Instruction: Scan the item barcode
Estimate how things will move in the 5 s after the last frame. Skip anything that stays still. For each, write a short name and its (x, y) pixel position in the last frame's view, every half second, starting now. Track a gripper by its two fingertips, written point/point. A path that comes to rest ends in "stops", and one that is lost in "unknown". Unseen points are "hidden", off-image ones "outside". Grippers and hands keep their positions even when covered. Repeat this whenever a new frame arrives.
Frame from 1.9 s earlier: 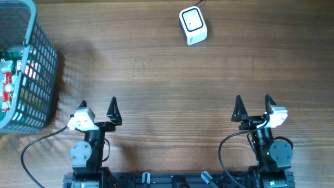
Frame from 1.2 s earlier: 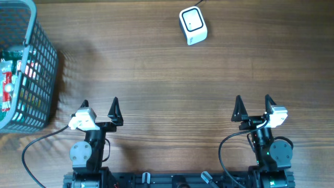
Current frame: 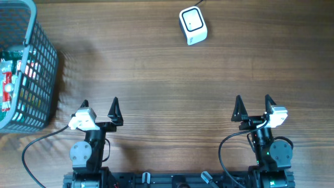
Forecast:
robot's left gripper: (89, 101)/(114, 98) (88, 101)/(114, 98) (89, 101)/(114, 98) (89, 101)/(114, 98) (89, 100)/(115, 98) (73, 87)/(105, 90) (45, 24)/(88, 25) (11, 19)/(53, 10) outside/(1, 45) outside/(16, 62) outside/(19, 61)

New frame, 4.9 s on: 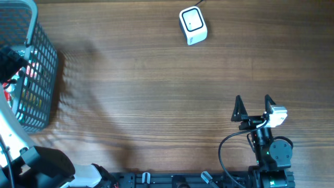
yellow bottle with silver cap: (25, 95) (28, 94) (36, 94) (38, 95) (38, 95) (38, 95) (24, 79) (8, 59) (13, 29) (80, 29) (138, 50)
small pink and white pack: (29, 69) (34, 69) (37, 71) stops
green and white flat packet: (13, 87) (17, 86) (19, 90) stops
red Nescafe sachet: (7, 92) (12, 92) (18, 96) stops
robot's left gripper: outside/(18, 61) (7, 88)/(29, 68) (6, 92)/(27, 71) (19, 101)/(39, 80) (27, 97)/(37, 86) (29, 97)/(38, 87) (30, 94)/(35, 88) outside outside (63, 24)/(72, 20) (158, 51)/(166, 51)

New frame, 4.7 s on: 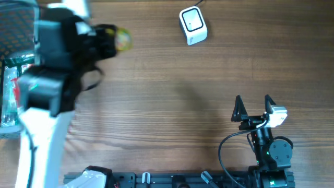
yellow bottle with silver cap: (119, 40) (150, 57) (182, 74) (207, 88) stops
robot's left gripper: (108, 33)/(117, 31) (177, 62)/(185, 62) (205, 76)/(212, 76) (196, 78)/(222, 77) (192, 58)/(220, 60) (57, 16)/(90, 1) outside/(5, 38) (20, 79)/(31, 54) (33, 81)/(42, 57) (40, 84)/(48, 65) (41, 82)/(45, 70)

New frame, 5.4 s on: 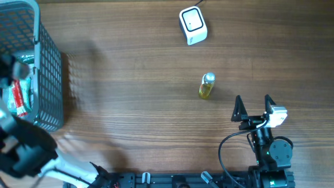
small pink and white pack: (20, 70) (14, 29) (94, 43) (154, 77) (181, 90) stops
robot's left gripper: (12, 74)/(14, 61) (2, 35)/(6, 20) (86, 46)/(98, 38) (148, 76)/(161, 76) (175, 86)/(187, 88) (176, 88)/(187, 92) (170, 87)/(193, 94) (128, 58)/(155, 57) (87, 85)/(87, 85) (54, 97)/(56, 96) (41, 93)/(43, 91)

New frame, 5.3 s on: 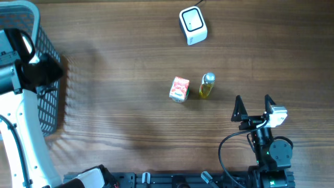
green and white flat packet: hidden hidden hidden (15, 93) (15, 93) (15, 93) (15, 92) (14, 83) (13, 68) (49, 60) (94, 53)
red Nescafe sachet: hidden hidden hidden (13, 98) (13, 98) (13, 98) (13, 97) (13, 89) (12, 75) (46, 71) (89, 69)
robot's left gripper: (49, 74)/(61, 65) outside/(6, 12) outside/(3, 57) outside/(16, 82) (0, 103)/(28, 98) (7, 100)/(33, 96) (11, 100)/(34, 98) (20, 95)/(24, 94) (23, 76)/(24, 76) outside/(0, 16) (95, 54)/(98, 54)

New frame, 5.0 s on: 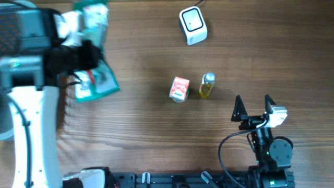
green and white flat packet: (94, 53) (132, 84) (133, 100) (135, 100) (137, 102) stops
red Nescafe sachet: (89, 69) (124, 94) (125, 106) (130, 106) (137, 107) stops
robot's left gripper: (95, 54)/(98, 54) (132, 89)/(137, 89) (131, 102)/(138, 101) (133, 100)/(140, 100) (131, 101)/(155, 102) (122, 95)/(147, 93) (112, 91)/(136, 86) stops

